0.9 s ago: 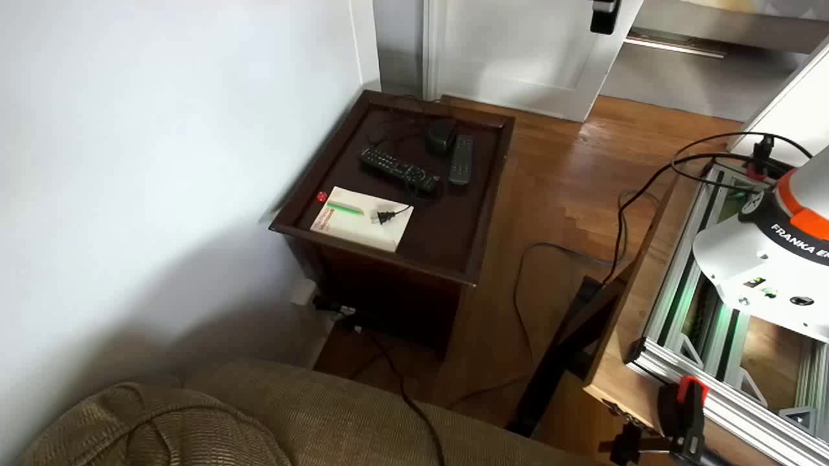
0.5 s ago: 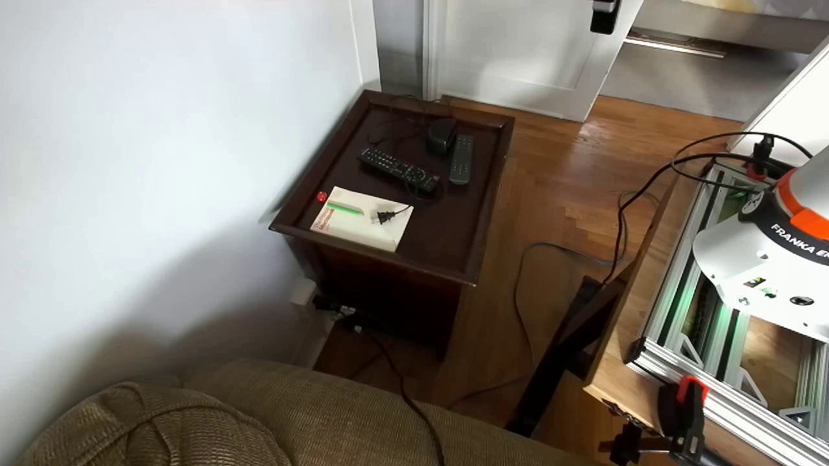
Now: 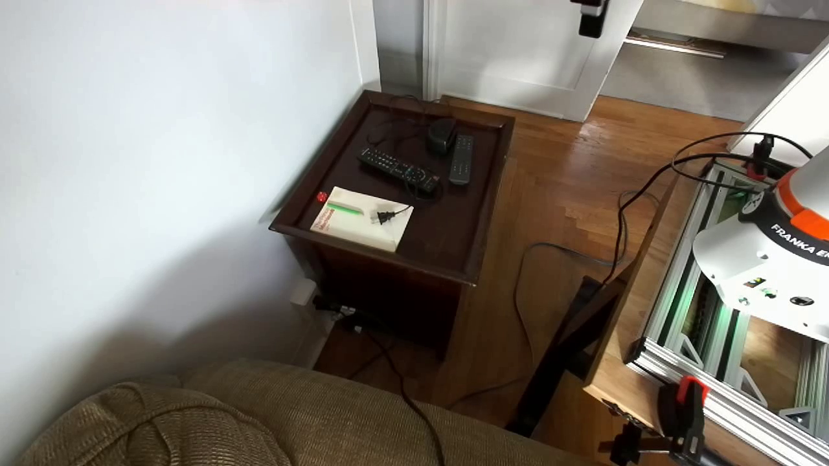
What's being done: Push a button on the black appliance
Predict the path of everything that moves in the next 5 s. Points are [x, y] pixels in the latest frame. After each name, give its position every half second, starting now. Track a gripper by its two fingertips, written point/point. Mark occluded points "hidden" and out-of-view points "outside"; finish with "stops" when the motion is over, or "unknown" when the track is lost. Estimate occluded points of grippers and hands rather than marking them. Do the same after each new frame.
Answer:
gripper: outside/[588, 32] [548, 36]/[507, 68] [522, 72]/[492, 85] [493, 88]/[487, 90] [481, 93]/[480, 93] [479, 92]/[478, 92] [462, 102]/[462, 102] [454, 110]/[454, 111] [450, 118]/[450, 118] stops

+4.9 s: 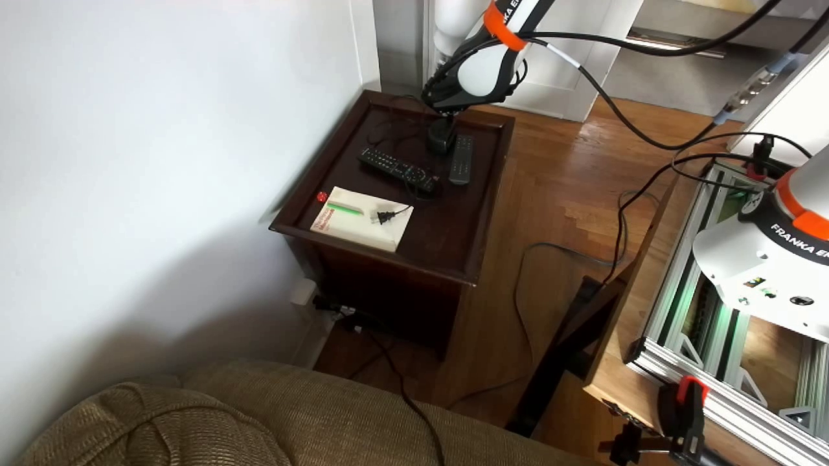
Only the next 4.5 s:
gripper: [449, 120]/[449, 120] [446, 120]/[446, 120] [444, 121]/[444, 121] [444, 121]/[444, 121] [445, 121]/[445, 121] [445, 120]/[445, 120] [435, 106]/[434, 106] [445, 88]/[426, 92] [469, 61]/[440, 77] unknown

